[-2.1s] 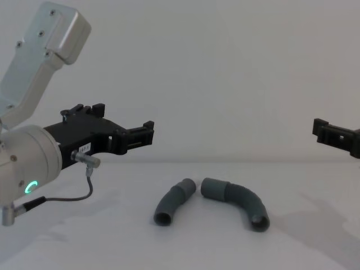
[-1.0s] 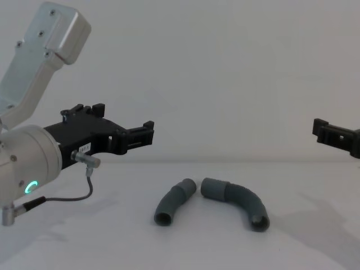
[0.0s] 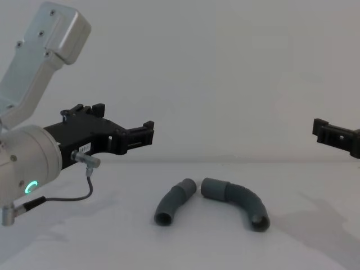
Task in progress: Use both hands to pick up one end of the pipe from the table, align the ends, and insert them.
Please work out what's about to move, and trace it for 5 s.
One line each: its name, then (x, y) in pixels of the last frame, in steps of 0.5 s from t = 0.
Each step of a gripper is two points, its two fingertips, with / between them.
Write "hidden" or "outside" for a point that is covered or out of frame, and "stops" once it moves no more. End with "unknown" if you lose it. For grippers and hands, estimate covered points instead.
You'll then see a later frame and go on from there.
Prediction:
robot's left gripper: (103, 108)/(150, 127) (114, 106)/(159, 124) (142, 127)/(183, 143) (148, 155)/(188, 169) (149, 172)/(189, 188) (153, 180)/(192, 197) (152, 185)/(191, 202) (150, 187)/(188, 205) (148, 188)/(188, 204) (142, 177)/(183, 187) (144, 173)/(185, 182)
robot's right gripper: (315, 122)/outside (315, 116)/outside (308, 115)/(357, 110) (281, 131)/(328, 127) (254, 147)/(300, 142) (242, 165)/(288, 159) (236, 187)/(281, 177) (228, 196)/(272, 185) (220, 198)/(265, 186) (217, 200)/(261, 187) (217, 202)/(261, 188)

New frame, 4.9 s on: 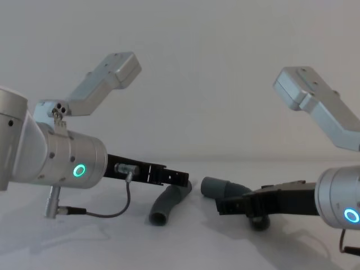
gray hose with white connector: (169, 200) (170, 201) (169, 201) (167, 201) (163, 200) (161, 200) (160, 199) (157, 198) (153, 190) (152, 176) (166, 157)
gray hose with wide socket: (240, 199) (240, 199) (240, 199) (240, 199) (240, 202) (240, 203) (241, 203) (242, 200) (253, 190) (275, 177) (295, 158)
robot's left gripper: (143, 172)/(185, 181) (150, 180)/(190, 190) (148, 187)/(186, 201) (148, 189)/(181, 203) (149, 190)/(177, 203) (150, 191)/(175, 202) (152, 192)/(172, 202) (153, 193)/(170, 201) (150, 185)/(163, 192) (151, 169)/(162, 178) (166, 157)/(175, 170)
robot's right gripper: (217, 202)/(261, 188) (220, 202)/(264, 188) (222, 202)/(266, 190) (227, 201)/(262, 192) (239, 199)/(253, 195) (241, 198)/(251, 195) (242, 198)/(251, 196) (243, 196)/(251, 194) (251, 179)/(258, 177) (275, 167)/(282, 165) (295, 151)/(301, 148)

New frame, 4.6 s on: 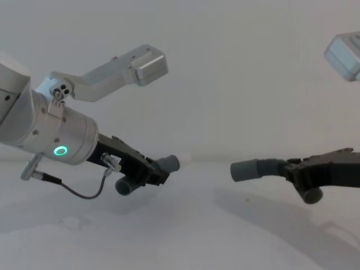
gray hose with white connector: (151, 173) (170, 153) (189, 132) (199, 119) (193, 114) (183, 110) (179, 109) stops
gray hose with wide socket: (280, 174) (299, 154) (318, 134) (330, 119) (334, 116) (339, 117) (325, 108) (308, 97) (298, 94) (292, 94) (287, 96)
robot's left gripper: (153, 167)/(163, 177) (170, 155)/(178, 168) (197, 128)/(203, 143) (212, 112)/(216, 129) (203, 107)/(207, 126) (190, 100)/(194, 120) (185, 98)/(189, 119) stops
robot's right gripper: (280, 166)/(286, 163) (299, 145)/(305, 142) (329, 122)/(335, 119) (341, 113)/(347, 110) (349, 106)/(354, 103) outside (339, 96)/(343, 93) (317, 85)/(321, 83) (304, 81)/(309, 79) (295, 82)/(300, 80) (289, 83)/(293, 81)

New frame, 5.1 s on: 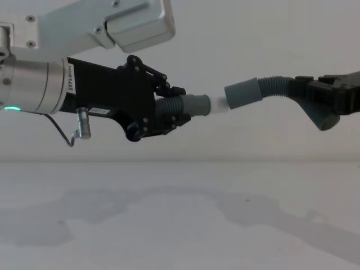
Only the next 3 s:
gray hose with wide socket: (286, 96) (285, 97) (284, 98) (283, 101) (282, 110) (282, 112) (282, 113)
robot's right gripper: (290, 83)/(294, 81) (293, 79)/(298, 77) (290, 81)/(295, 79) (286, 91)/(291, 89) (285, 101)/(289, 98) (284, 103)/(289, 101) (284, 104)/(289, 101)

